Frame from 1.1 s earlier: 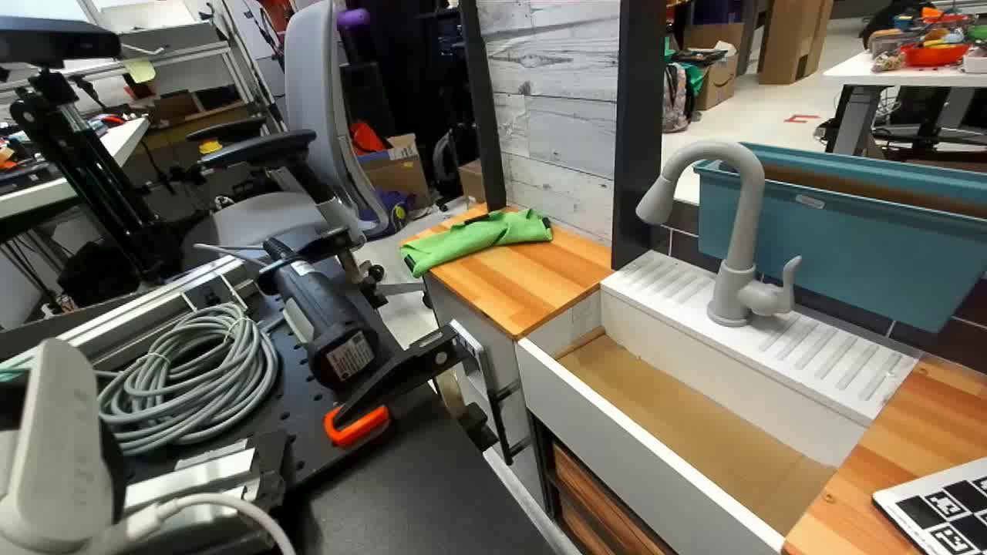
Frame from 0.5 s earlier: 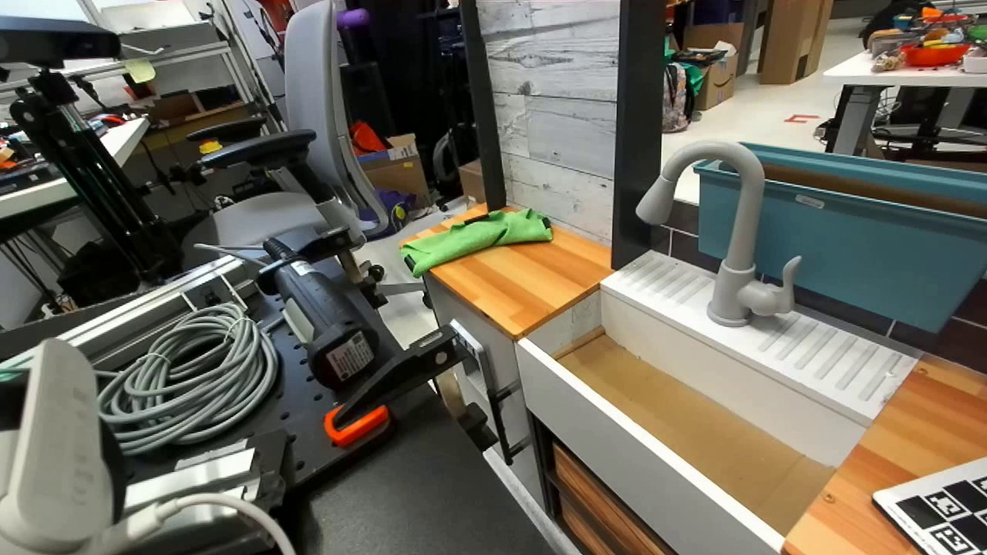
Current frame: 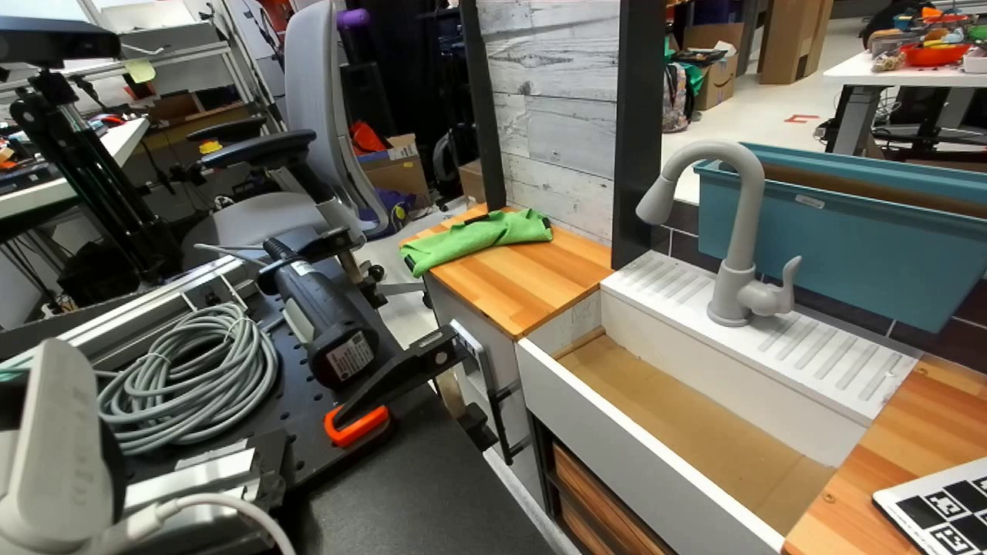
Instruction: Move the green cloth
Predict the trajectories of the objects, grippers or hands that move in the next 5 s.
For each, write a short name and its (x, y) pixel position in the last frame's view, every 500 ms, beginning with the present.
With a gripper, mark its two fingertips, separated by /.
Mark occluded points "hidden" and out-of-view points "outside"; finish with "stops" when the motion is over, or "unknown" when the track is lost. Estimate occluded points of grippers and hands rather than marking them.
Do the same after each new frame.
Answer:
green cloth: (477, 237) (477, 237) (477, 237) (477, 237) (477, 237) (477, 237) (477, 237) (477, 238) (485, 241) (503, 247) (521, 253)
gripper: outside outside outside (411, 41)/(389, 43) (433, 172)/(411, 160) (462, 209)/(439, 196) (484, 224)/(461, 211) (500, 237)/(477, 224) (505, 248)/(482, 236) (514, 251)/(491, 239) (549, 262)/(527, 248)

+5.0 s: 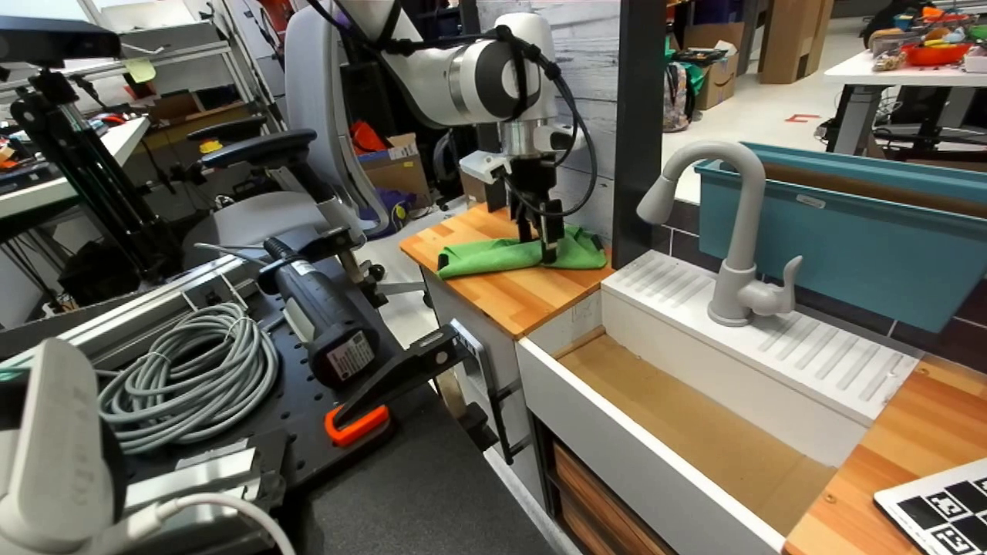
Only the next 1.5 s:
gripper: (549, 262)/(527, 248) (557, 278)/(537, 262) (545, 251)/(526, 238) (509, 200)/(491, 190)

